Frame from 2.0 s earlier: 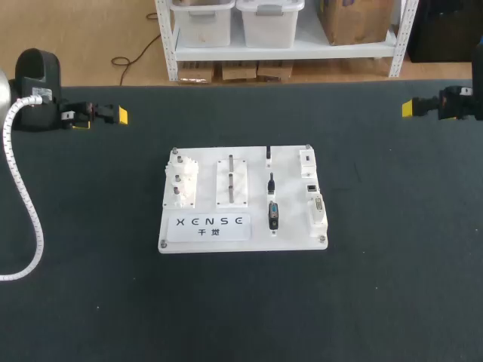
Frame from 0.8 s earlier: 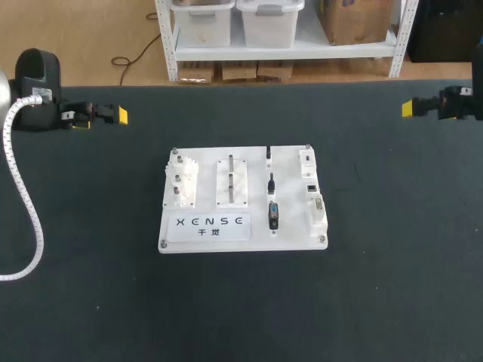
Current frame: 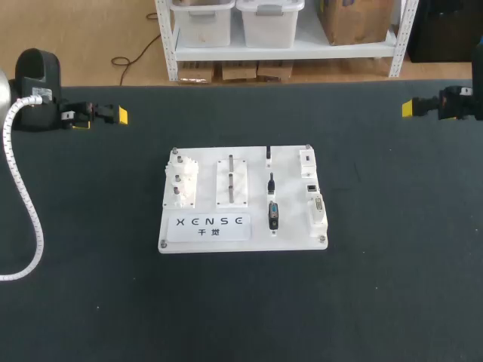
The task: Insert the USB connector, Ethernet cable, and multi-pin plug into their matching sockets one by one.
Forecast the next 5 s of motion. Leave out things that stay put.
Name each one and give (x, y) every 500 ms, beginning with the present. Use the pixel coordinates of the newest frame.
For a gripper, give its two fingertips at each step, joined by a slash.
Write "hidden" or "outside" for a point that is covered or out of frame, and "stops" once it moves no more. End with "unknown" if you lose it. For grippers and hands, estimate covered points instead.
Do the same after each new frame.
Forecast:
small black USB connector: (269, 152) (269, 152) (269, 152) (269, 152) (269, 152) (269, 152) (269, 152) (269, 152) (274, 148) (283, 142) (298, 143)
robot's right gripper: (405, 112)/(438, 115) (404, 112)/(437, 114) (322, 99)/(362, 105) (263, 136)/(307, 139) (253, 144)/(298, 145) (257, 147)/(301, 151) (253, 148)/(296, 150) (264, 151)/(281, 151) (270, 151)/(273, 151) (277, 141)/(281, 141) (304, 144)/(308, 144)

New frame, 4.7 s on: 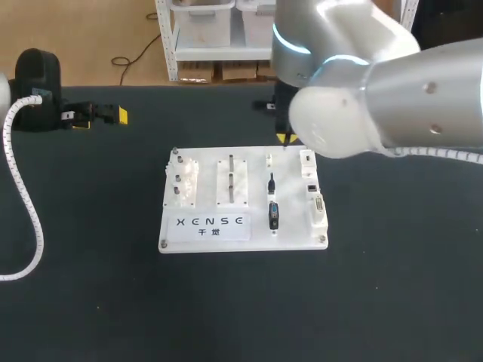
small black USB connector: (287, 140) (306, 146) (310, 149) (310, 152) (309, 153) (308, 153) (308, 153) hidden hidden hidden hidden
black Ethernet plug: (271, 183) (271, 183) (271, 183) (271, 183) (271, 183) (271, 183) (271, 183) (272, 182) (277, 176) (281, 170) (304, 172)
robot's right gripper: (286, 139)/(290, 140) (308, 147)/(312, 147) (310, 150)/(314, 150) (311, 152)/(315, 152) (312, 154)/(316, 154) (294, 145)/(316, 147) (268, 164)/(313, 167) (267, 182)/(295, 183) (272, 187)/(278, 187) (275, 173)/(282, 174) (305, 174)/(312, 174)

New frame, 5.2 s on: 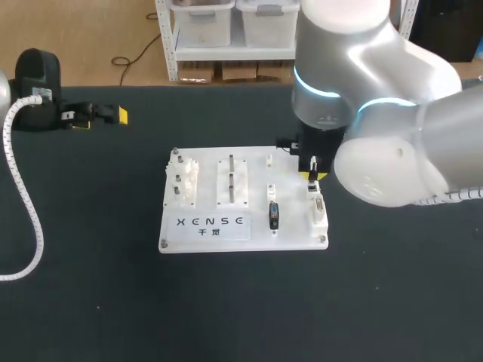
robot's right gripper: (311, 177)/(318, 177) (314, 181)/(320, 181) (311, 180)/(318, 181) (314, 184)/(320, 184) (311, 182)/(322, 183) (280, 171)/(324, 172) (257, 204)/(305, 204) (261, 208)/(284, 207) (271, 211)/(284, 210) (272, 215)/(285, 214) (273, 214)/(281, 213)

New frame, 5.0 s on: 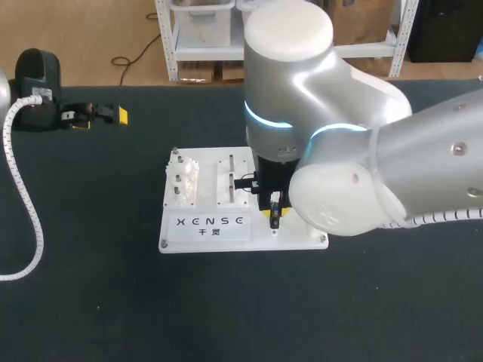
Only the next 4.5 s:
black and blue multi-pin plug: (275, 215) (294, 205) (314, 194) (322, 194) stops
robot's right gripper: (273, 214)/(281, 213) (276, 202)/(285, 201) (309, 192)/(318, 191) (319, 194)/(328, 193) stops

